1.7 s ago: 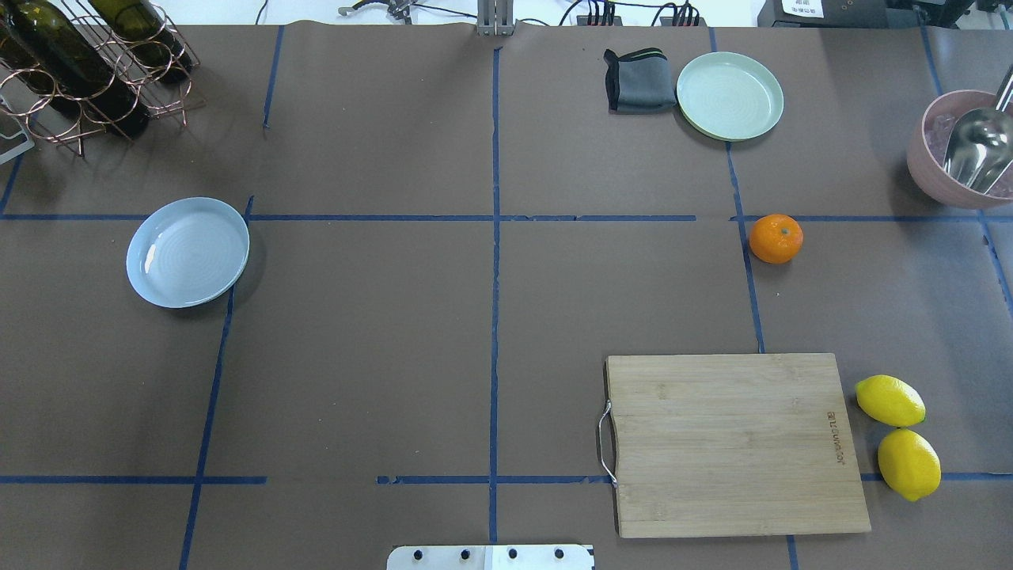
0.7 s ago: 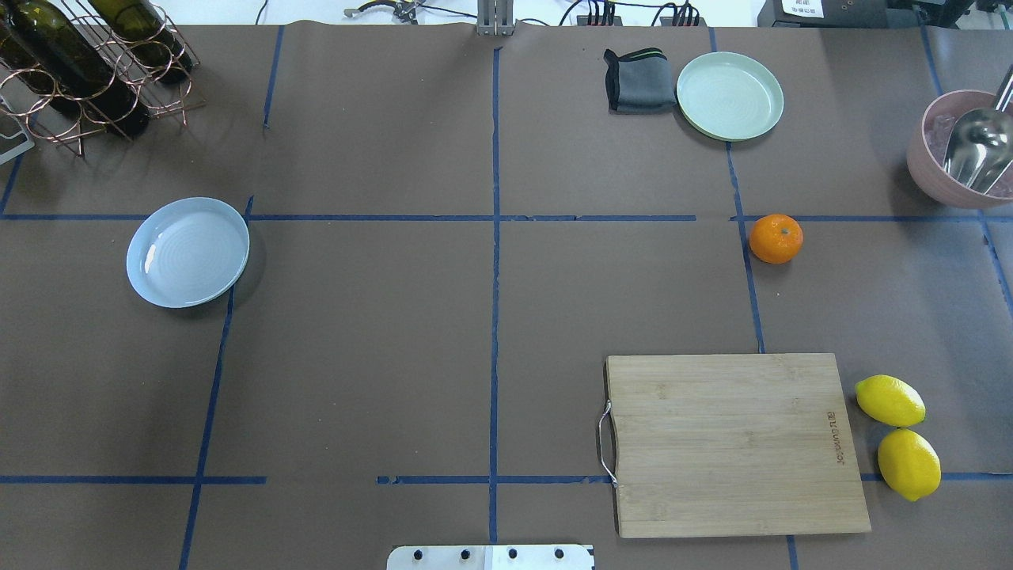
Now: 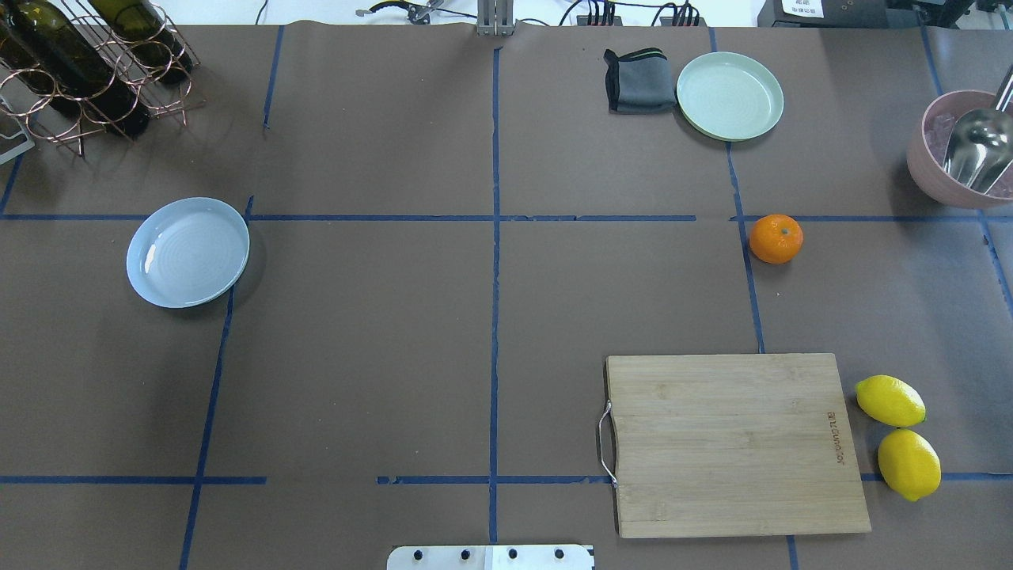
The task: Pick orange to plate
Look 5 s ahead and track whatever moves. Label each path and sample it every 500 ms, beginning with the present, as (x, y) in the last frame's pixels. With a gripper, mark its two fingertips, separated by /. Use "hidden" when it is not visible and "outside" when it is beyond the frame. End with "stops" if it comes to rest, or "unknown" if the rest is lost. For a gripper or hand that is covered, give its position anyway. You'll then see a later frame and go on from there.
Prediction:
light blue plate: (188, 252) (188, 252) (188, 252) (188, 252) (188, 252) (188, 252) (185, 244) (197, 200) (316, 197) (431, 219) (477, 241)
robot's left gripper: outside outside/(28, 217) (46, 228)/(99, 229) (94, 248)/(146, 247) (122, 251)/(153, 250) (133, 251)/(148, 251) (140, 250)/(141, 250) (119, 211)/(120, 211) (255, 197)/(256, 197) (385, 243)/(386, 242) (424, 261)/(425, 260)
robot's right gripper: outside outside outside outside outside outside outside outside (1002, 155)/outside (923, 148)/(978, 161) (892, 144)/(947, 158)

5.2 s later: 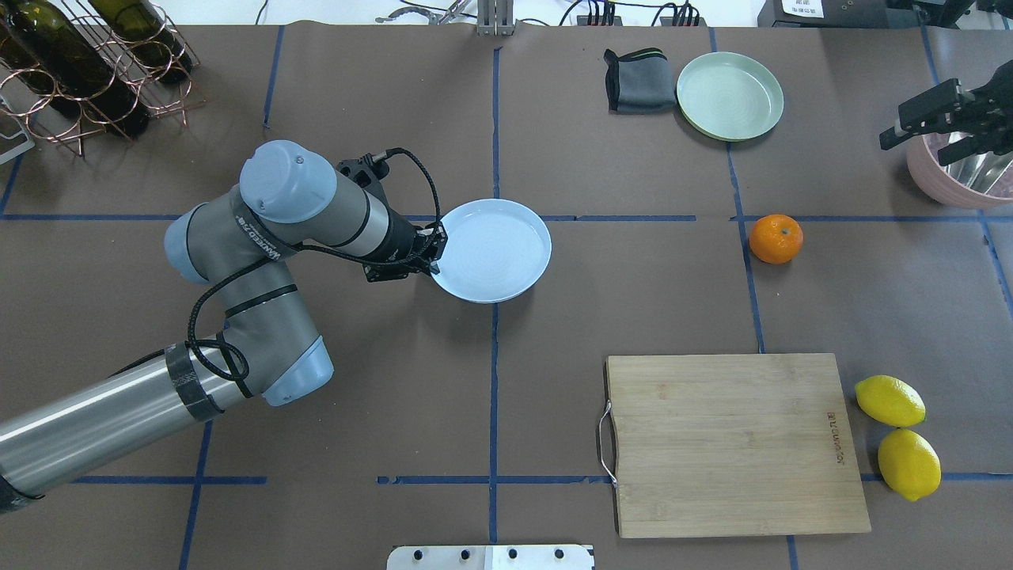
light blue plate: (491, 250) (499, 266) stops
orange: (776, 239) (776, 239) (776, 239) (776, 239) (776, 239) (776, 239) (775, 239) (775, 238) (774, 238) (772, 232) (719, 219)
robot's left gripper: (432, 270)/(434, 269) (436, 281)/(445, 277) (395, 275)/(442, 251) (361, 237)/(409, 210) (300, 198)/(349, 171) (226, 167)/(280, 150) (204, 159)/(259, 144) (202, 161)/(256, 145) (200, 162)/(254, 146) (182, 149)/(239, 136) (102, 114)/(166, 116)
robot's right gripper: (884, 144)/(940, 158) (875, 146)/(931, 160) (863, 154)/(920, 166) (812, 180)/(871, 187) (780, 204)/(839, 206) (763, 223)/(820, 222) (756, 240)/(812, 236) (749, 237)/(804, 234) (748, 235)/(803, 232) (749, 228)/(795, 225) (714, 205)/(761, 204)

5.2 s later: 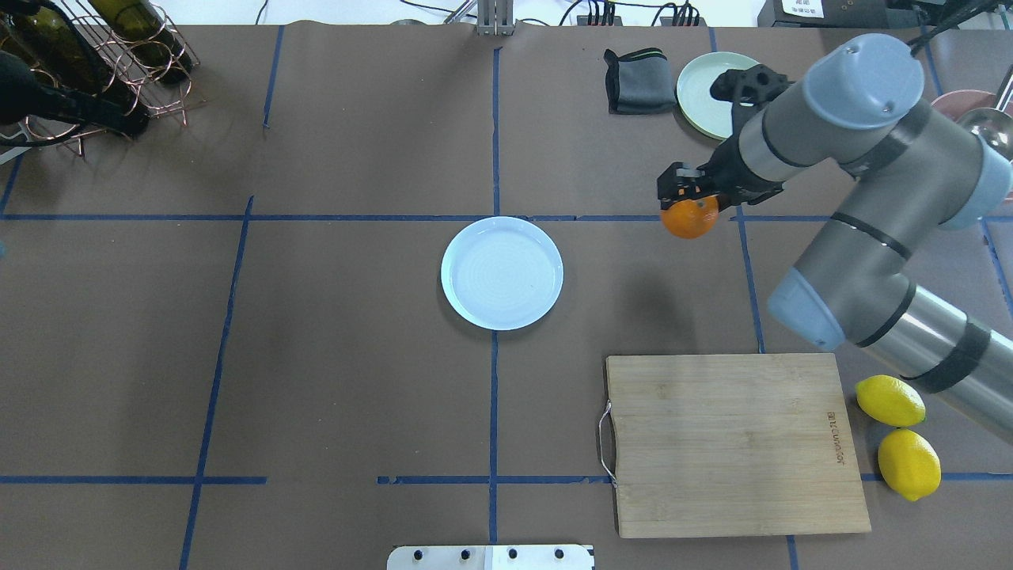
orange: (689, 212) (621, 225) (526, 236) (505, 245) stops
robot's left gripper: (58, 110)/(125, 122) outside outside outside outside outside outside outside outside outside outside
robot's right gripper: (673, 204)/(720, 206) (567, 221)/(614, 223) (506, 230)/(553, 230) (482, 242)/(528, 241) (480, 249)/(532, 248) (494, 224)/(553, 224) (660, 152)/(729, 139) (906, 116)/(975, 95) outside outside outside

